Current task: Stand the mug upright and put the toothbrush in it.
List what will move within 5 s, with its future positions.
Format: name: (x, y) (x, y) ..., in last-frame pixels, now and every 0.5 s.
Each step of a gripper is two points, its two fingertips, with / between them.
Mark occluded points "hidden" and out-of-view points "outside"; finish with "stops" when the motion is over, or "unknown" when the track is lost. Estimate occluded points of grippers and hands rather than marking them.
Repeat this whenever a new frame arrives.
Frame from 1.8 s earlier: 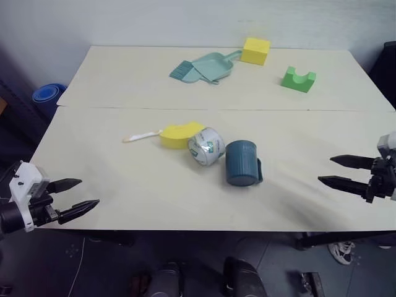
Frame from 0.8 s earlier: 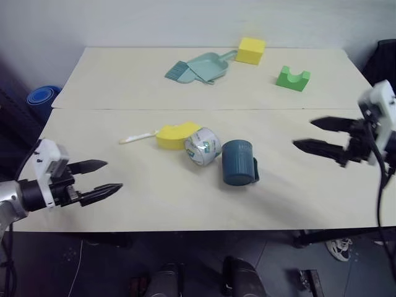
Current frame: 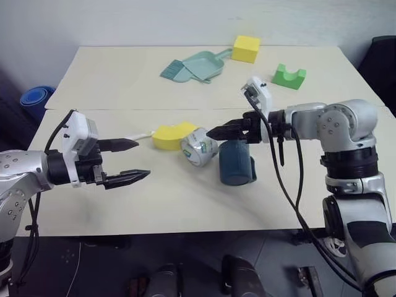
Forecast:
clear tape roll: (199, 147) (197, 147) (198, 145) (270, 127) (337, 135) (352, 164) (350, 162) (346, 160) (340, 158) (335, 156) (340, 158)
yellow curved block: (174, 136) (173, 136) (170, 135) (174, 134) (176, 134) (170, 134) (165, 134) (161, 135) (157, 136) (153, 136) (211, 134)
blue mug: (236, 163) (235, 163) (235, 163) (239, 163) (241, 163) (235, 161) (232, 162) (228, 160) (223, 158) (219, 156) (223, 155)
white and yellow toothbrush: (145, 135) (143, 135) (142, 135) (146, 133) (148, 131) (139, 134) (137, 136) (133, 137) (128, 139) (124, 140) hidden
left gripper: (139, 144)/(151, 172) (139, 144)/(152, 172) (140, 143)/(153, 171) (155, 136)/(168, 166) (178, 132)/(187, 165) (174, 133)/(183, 166) (107, 130)/(125, 157) (95, 128)/(115, 154) (98, 126)/(117, 153) (100, 124)/(119, 150) (132, 128)/(147, 159)
right gripper: (222, 126)/(206, 134) (206, 130)/(190, 145) (200, 136)/(186, 150) (266, 123)/(256, 135) (330, 130)/(321, 141) (346, 114)/(336, 119) (212, 115)/(211, 142) (175, 123)/(176, 152) (170, 125)/(171, 149) (166, 127)/(167, 147) (222, 120)/(219, 134)

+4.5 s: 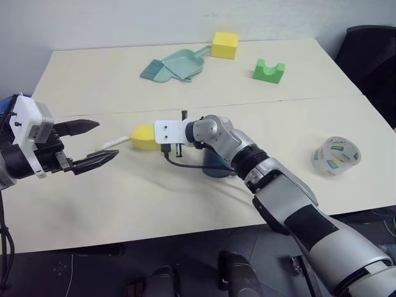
clear tape roll: (335, 156) (340, 158) (344, 159) (348, 161) (351, 164) (350, 163) (349, 163) (348, 162) (347, 162) (346, 161) (349, 162)
yellow curved block: (153, 136) (211, 134) (269, 131) (316, 130) (320, 132) (320, 132) (318, 132) (317, 131) (316, 131) (315, 130) (318, 131)
blue mug: (219, 156) (223, 155) (226, 155) (230, 154) (232, 155) (229, 154) (225, 147) (223, 139) (221, 141) (220, 150) (222, 150)
white and yellow toothbrush: (124, 140) hidden hidden hidden (142, 134) (141, 134) (140, 134) (139, 134) (138, 134) (137, 135) (140, 134)
left gripper: (100, 124)/(119, 150) (132, 128)/(147, 159) (164, 133)/(174, 167) (179, 149)/(186, 183) (160, 159)/(171, 193) (158, 157)/(171, 191) (157, 152)/(170, 186) (155, 147)/(169, 179) (152, 144)/(166, 174) (125, 150)/(141, 176) (66, 152)/(87, 174)
right gripper: (166, 127)/(167, 147) (222, 120)/(219, 134) (277, 114)/(270, 121) (305, 114)/(295, 117) (257, 149)/(253, 153) (244, 158)/(242, 161) (243, 147)/(240, 150) (243, 132)/(240, 135) (244, 132)/(237, 138) (262, 145)/(250, 160) (291, 147)/(285, 172)

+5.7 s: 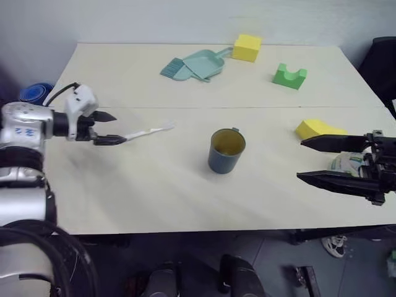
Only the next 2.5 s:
white and yellow toothbrush: (145, 133) (148, 132) (153, 136) (168, 121) (214, 77) (242, 79)
left gripper: (117, 119)/(127, 140) (137, 126)/(150, 145) (145, 137)/(150, 144) (159, 126)/(163, 131) (207, 91)/(214, 95) (234, 98)/(241, 101)
right gripper: (300, 144)/(296, 175) (317, 153)/(308, 186) (318, 154)/(308, 188) (312, 151)/(302, 187) (308, 143)/(297, 178) (306, 141)/(294, 175)

